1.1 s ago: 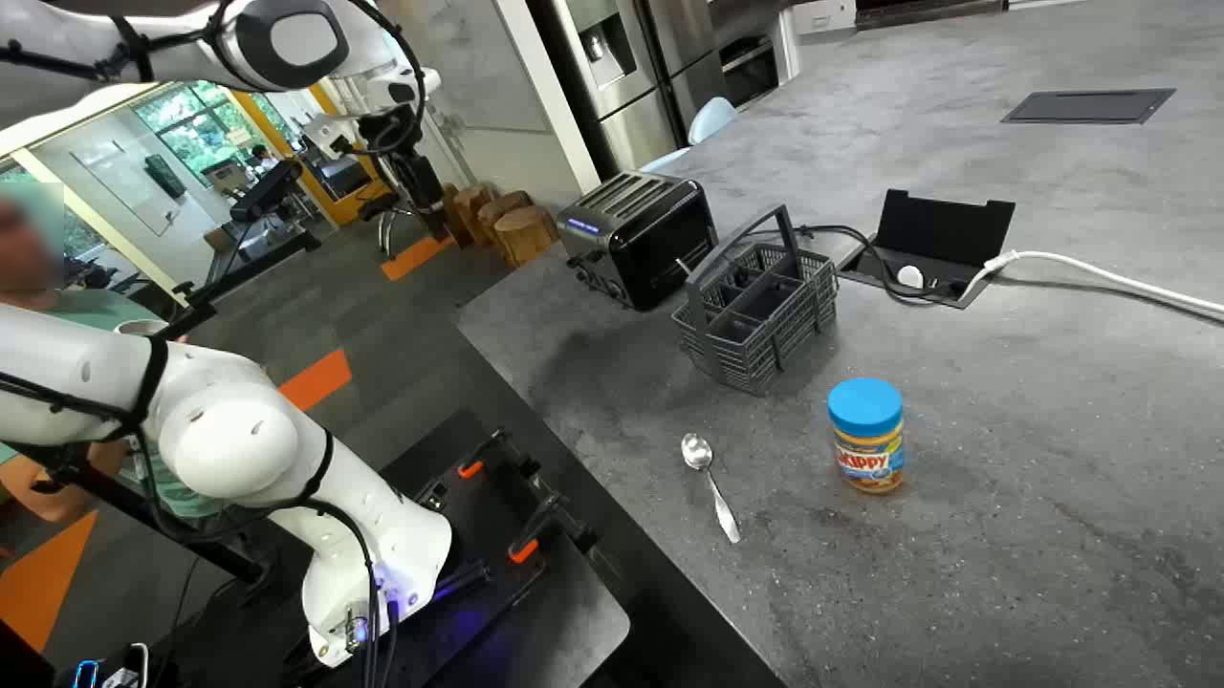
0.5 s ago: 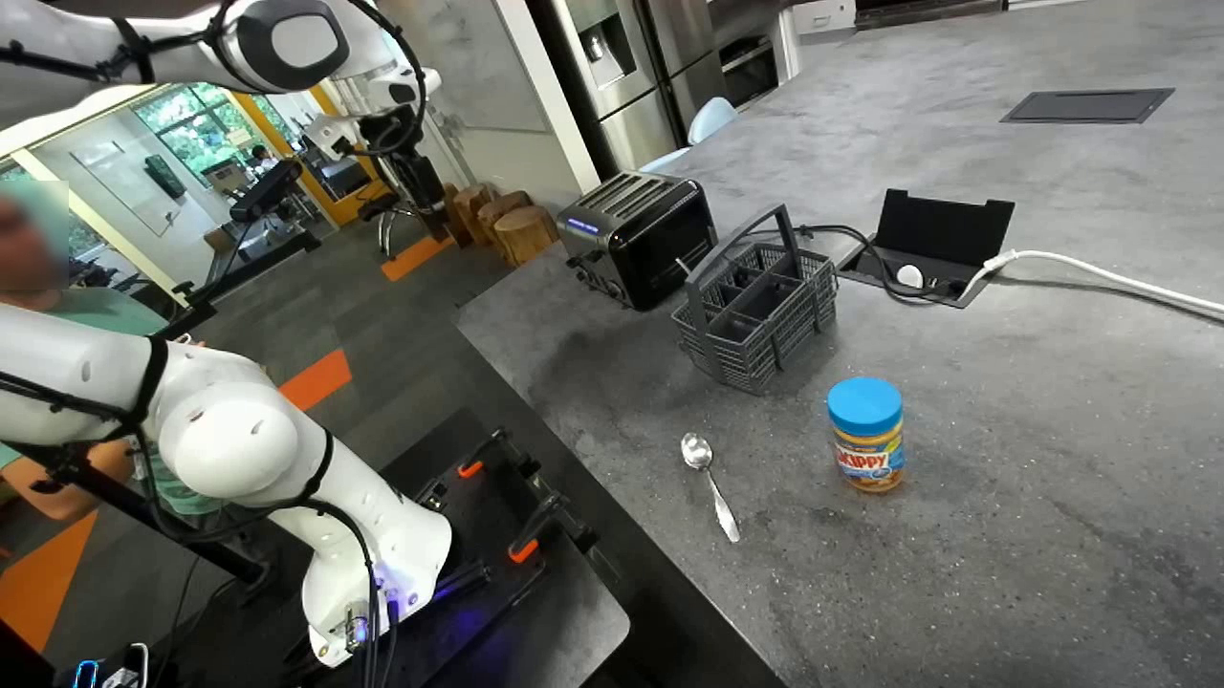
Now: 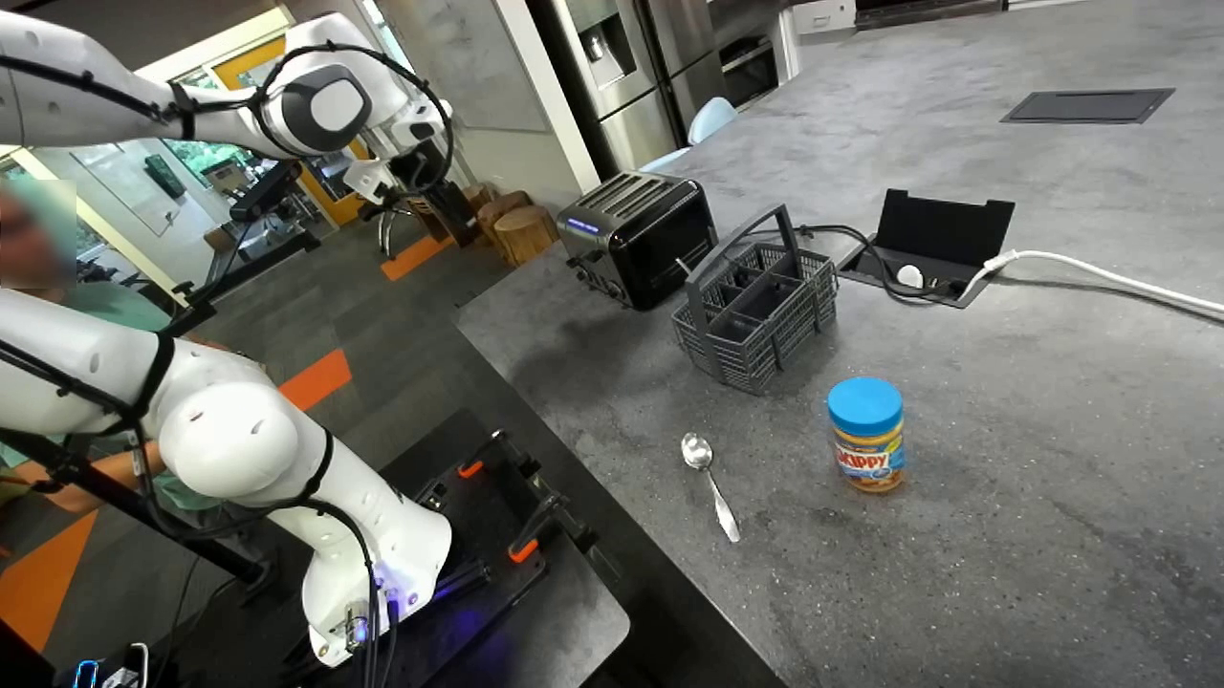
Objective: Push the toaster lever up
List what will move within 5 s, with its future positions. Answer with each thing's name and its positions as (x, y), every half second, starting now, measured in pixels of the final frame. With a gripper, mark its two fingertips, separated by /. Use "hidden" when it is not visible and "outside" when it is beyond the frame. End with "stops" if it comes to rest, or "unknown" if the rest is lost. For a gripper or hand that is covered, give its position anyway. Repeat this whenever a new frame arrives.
gripper: (481, 234)/(459, 223) (519, 262)/(500, 251) (550, 288)/(534, 275) (561, 302)/(547, 287) (566, 296)/(548, 284) (568, 288)/(558, 283) (573, 287)/(573, 287) (579, 291)/(579, 291) stops

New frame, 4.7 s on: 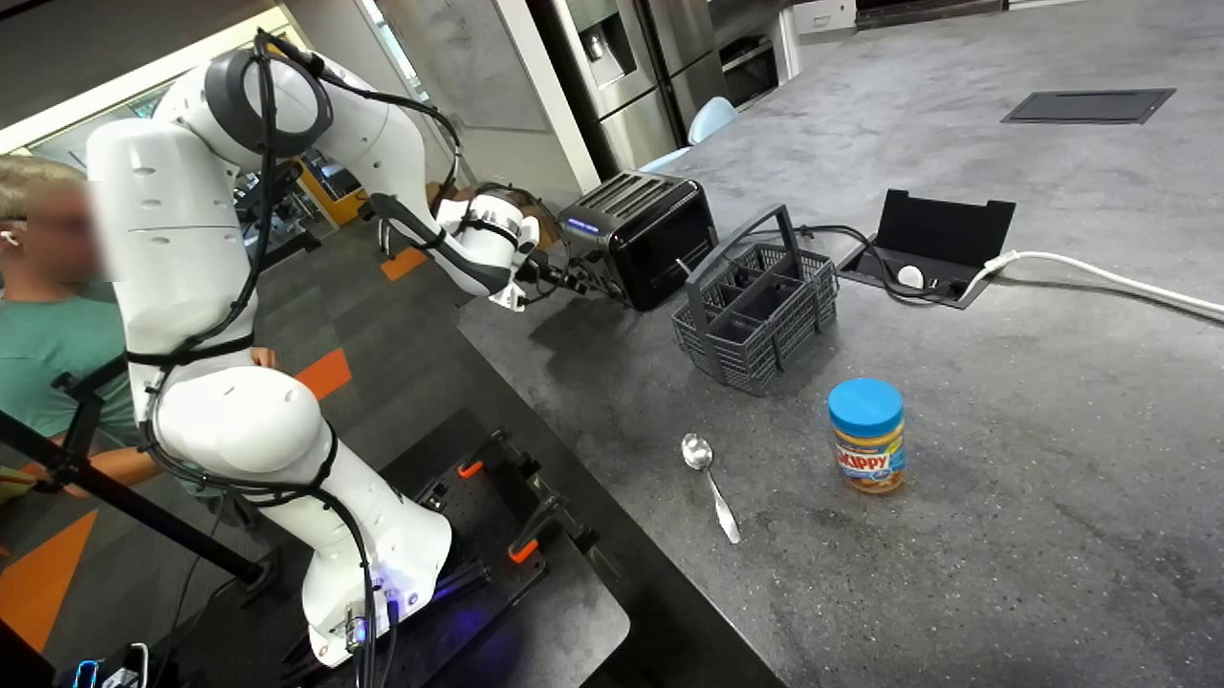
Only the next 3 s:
black toaster lever: (574, 262) (574, 261) (574, 260) (570, 252) (563, 240) stops
gripper: (583, 291)/(583, 291) (589, 292)/(589, 292) (594, 289)/(593, 289) (594, 289)/(594, 289) (583, 290)/(583, 290) (556, 278)/(555, 278) (526, 252)/(526, 252)

